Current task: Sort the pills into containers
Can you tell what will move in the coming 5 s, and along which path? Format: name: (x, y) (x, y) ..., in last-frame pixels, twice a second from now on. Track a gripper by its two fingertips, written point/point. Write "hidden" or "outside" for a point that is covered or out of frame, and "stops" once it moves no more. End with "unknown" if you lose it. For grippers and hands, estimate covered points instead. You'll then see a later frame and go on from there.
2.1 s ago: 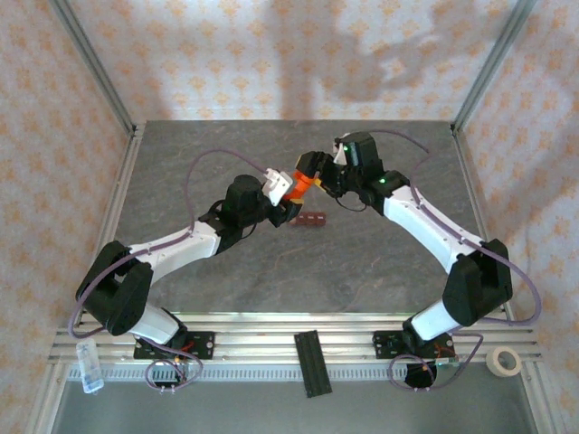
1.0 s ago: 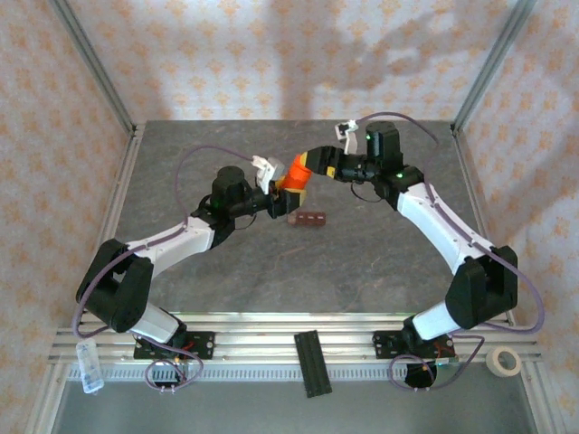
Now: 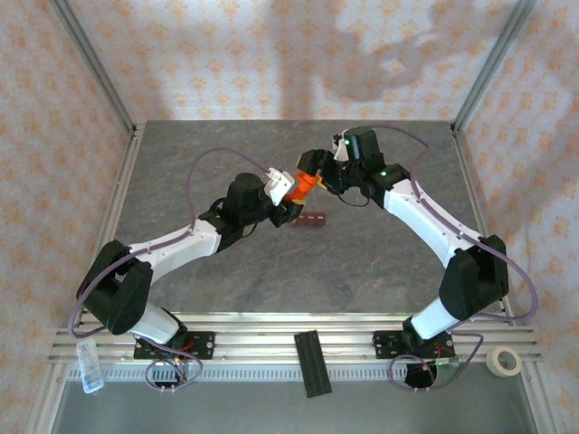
robot's right gripper: (298, 166)/(314, 178) (302, 170)/(312, 176) (302, 161)/(314, 165) (312, 154)/(330, 167) (299, 165)/(316, 178) (301, 168)/(311, 175) (306, 163)/(313, 165) (314, 155)/(331, 166) (304, 165)/(322, 179) (304, 170)/(315, 180) (306, 164)/(315, 170)

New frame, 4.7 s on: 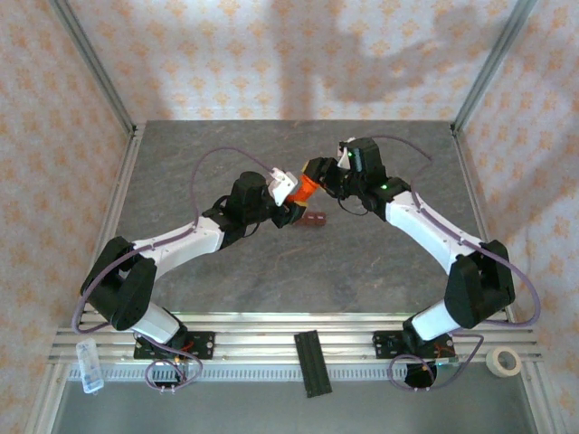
robot's left gripper: (294, 192)/(305, 204) (302, 185)/(310, 195) (304, 187)/(311, 195) (295, 192)/(306, 202) (295, 191)/(306, 202) (296, 191)/(307, 203) (296, 190)/(307, 201) (306, 190)/(314, 200) (303, 187)/(312, 196) (295, 183)/(306, 193) (296, 188)/(307, 200)
robot's right gripper: (305, 171)/(314, 179) (309, 161)/(316, 164) (309, 158)/(321, 162) (320, 152)/(336, 168) (308, 164)/(325, 180) (306, 170)/(319, 182) (308, 169)/(317, 176) (314, 168)/(322, 170) (310, 164)/(319, 169) (312, 160)/(331, 174) (314, 163)/(331, 182)

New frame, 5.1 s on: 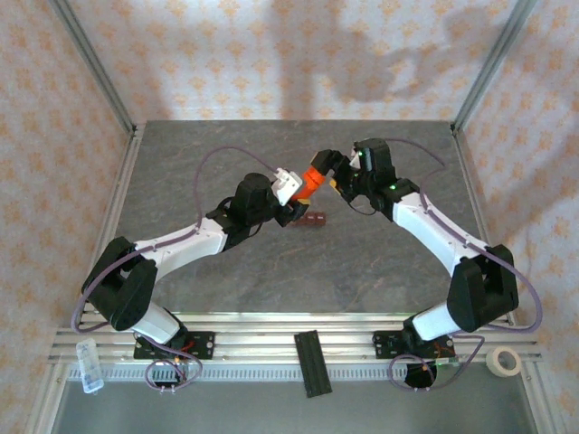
orange pill bottle: (304, 190) (304, 192) (302, 192) (303, 184) (302, 182) (296, 184) (285, 187) (280, 188) (277, 191) stops
orange bottle cap: (315, 175) (316, 177) (313, 177) (315, 166) (316, 162) hidden hidden hidden (364, 213) stops
robot's left gripper: (296, 188)/(307, 200) (296, 190)/(307, 202) (297, 190)/(308, 202) (304, 186)/(312, 196) (303, 186)/(311, 195) (294, 187)/(304, 196) (280, 190)/(292, 199) (275, 190)/(287, 197) (272, 195)/(284, 202) (270, 196)/(283, 203) (268, 200)/(281, 207)
robot's right gripper: (314, 163)/(331, 181) (308, 167)/(319, 179) (311, 169)/(320, 176) (312, 161)/(319, 163) (321, 149)/(327, 153) (345, 164)/(355, 170) (361, 197)/(373, 203) (358, 205)/(378, 214) (350, 191)/(364, 199) (328, 198)/(330, 199) (318, 201)/(319, 202)

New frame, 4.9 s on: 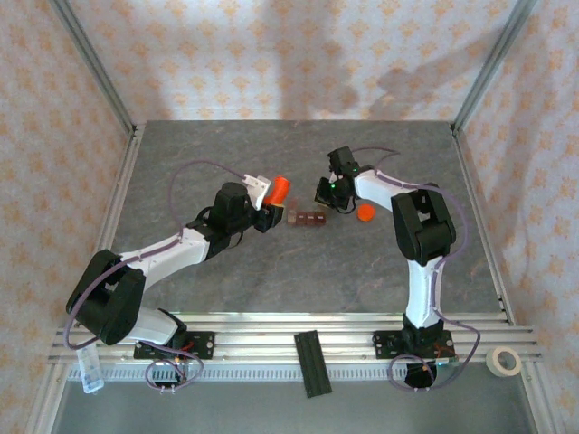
orange pill bottle: (276, 194) (276, 194) (277, 193) (274, 201) (277, 210) (280, 220) stops
robot's left gripper: (268, 200)/(281, 207) (268, 199)/(281, 207) (269, 197)/(282, 205) (266, 206)/(279, 213) (268, 219)/(280, 227) (271, 226)/(283, 234) stops
robot's right gripper: (318, 201)/(320, 202) (317, 209)/(318, 209) (315, 215)/(318, 216) (322, 167)/(344, 179) (325, 139)/(346, 156) (323, 126)/(343, 146) (317, 128)/(337, 148) (317, 128)/(337, 147) (325, 188)/(348, 197) (318, 209)/(337, 213) (312, 217)/(331, 219)

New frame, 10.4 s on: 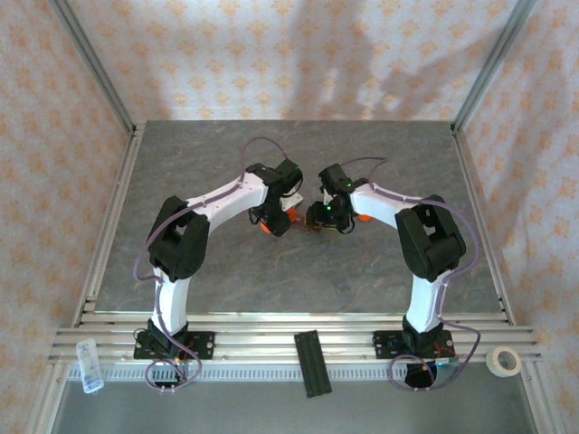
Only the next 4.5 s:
orange pill bottle: (279, 220) (280, 220) (280, 219) (279, 219) (280, 222) (280, 222) (281, 223) (280, 224) (280, 219) (282, 205)
robot's left gripper: (267, 220)/(278, 230) (267, 218)/(278, 229) (267, 218)/(277, 230) (266, 218)/(276, 230) (267, 220)/(278, 231) (267, 222)/(278, 233) (269, 224)/(281, 234) (270, 226)/(282, 234) (273, 224)/(285, 231) (278, 207)/(291, 214)

